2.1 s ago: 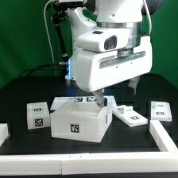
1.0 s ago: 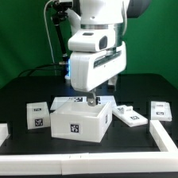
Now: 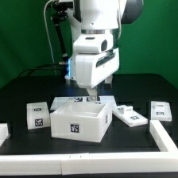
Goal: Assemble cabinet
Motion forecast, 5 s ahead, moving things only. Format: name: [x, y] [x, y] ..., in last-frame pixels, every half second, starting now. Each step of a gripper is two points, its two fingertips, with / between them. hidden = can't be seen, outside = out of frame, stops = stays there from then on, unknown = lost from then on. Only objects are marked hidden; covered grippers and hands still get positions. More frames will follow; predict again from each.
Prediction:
white cabinet body: [81, 121] [81, 121] [81, 121] [81, 121] [81, 121] [81, 120] [82, 121] [88, 127] [96, 130] [119, 135] [131, 138]
gripper: [95, 100]/[106, 91] [94, 102]/[105, 93] [95, 108]/[105, 99] [95, 113]/[105, 103] [99, 110]/[101, 107] [100, 108]/[100, 108] [97, 109]/[97, 109] [100, 114]/[100, 113] [105, 116]/[105, 115] [127, 120]/[127, 120] [136, 123]/[135, 123]

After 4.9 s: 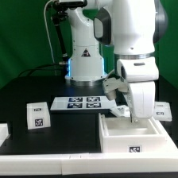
white cabinet door with handle: [161, 111] [161, 111] [161, 111] [161, 111] [161, 111] [161, 111] [161, 111] [161, 111] [156, 109] [148, 106] [139, 103]
gripper: [135, 123]/[134, 122] [137, 122]/[136, 119] [132, 115]/[133, 107] [138, 102]/[143, 95] [154, 105]/[157, 97] [153, 108]/[155, 100] [161, 109]/[161, 101] [161, 109]/[161, 103] [159, 109]/[159, 109] [156, 107]/[156, 107] [139, 98]/[139, 97]

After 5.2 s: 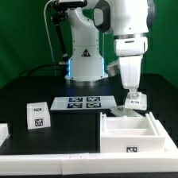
white cabinet door with handle: [136, 101] [135, 105] [135, 105] [135, 105] [135, 107] [136, 109] [138, 112] [139, 115] [140, 118] [141, 122] [142, 126]
gripper: [134, 98]/[134, 98] [133, 102]/[133, 101] [133, 102]/[133, 101] [133, 102]/[133, 102] [133, 103]/[133, 102] [134, 105]/[134, 105] [134, 108]/[134, 107] [136, 112]/[136, 111] [136, 115]/[136, 114] [138, 123]/[138, 122] [138, 123]/[138, 121]

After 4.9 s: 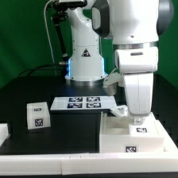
white cabinet door with handle: [129, 115] [129, 115] [129, 115] [129, 115] [129, 115] [129, 115] [129, 115] [129, 115] [129, 116] [128, 116] [126, 112]
gripper: [138, 123]/[138, 122] [139, 121]/[138, 113] [136, 97]/[137, 89] [132, 98]/[128, 91] [128, 98]/[123, 92] [136, 103]/[124, 97] [136, 106]/[123, 99] [137, 112]/[124, 103] [134, 114]/[126, 108] [129, 111]/[128, 111] [126, 106]/[126, 105]

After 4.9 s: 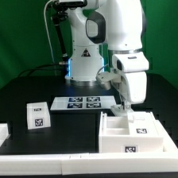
white cabinet door with handle: [126, 115] [124, 102] [112, 102] [111, 102] [111, 103] [112, 105] [113, 107] [112, 108] [111, 108] [112, 113] [114, 117]
gripper: [126, 109]/[126, 108] [124, 96]/[124, 96] [113, 96]/[113, 95] [113, 96]/[113, 95] [113, 98]/[113, 98] [116, 100]/[116, 99] [114, 101]/[114, 101] [113, 102]/[113, 101] [111, 103]/[111, 102] [112, 106]/[111, 105] [114, 112]/[113, 111]

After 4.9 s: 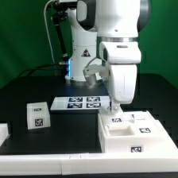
white cabinet door with handle: [114, 117] [115, 118] [118, 121] [119, 124] [119, 127] stops
gripper: [114, 111]/[113, 110] [113, 112]/[113, 111] [118, 116]/[118, 115] [120, 121]/[119, 120] [120, 122]/[119, 119] [116, 115]/[115, 107] [116, 103]/[120, 97] [113, 104]/[123, 98] [106, 106]/[127, 100] [106, 105]/[137, 100] [108, 105]/[142, 101]

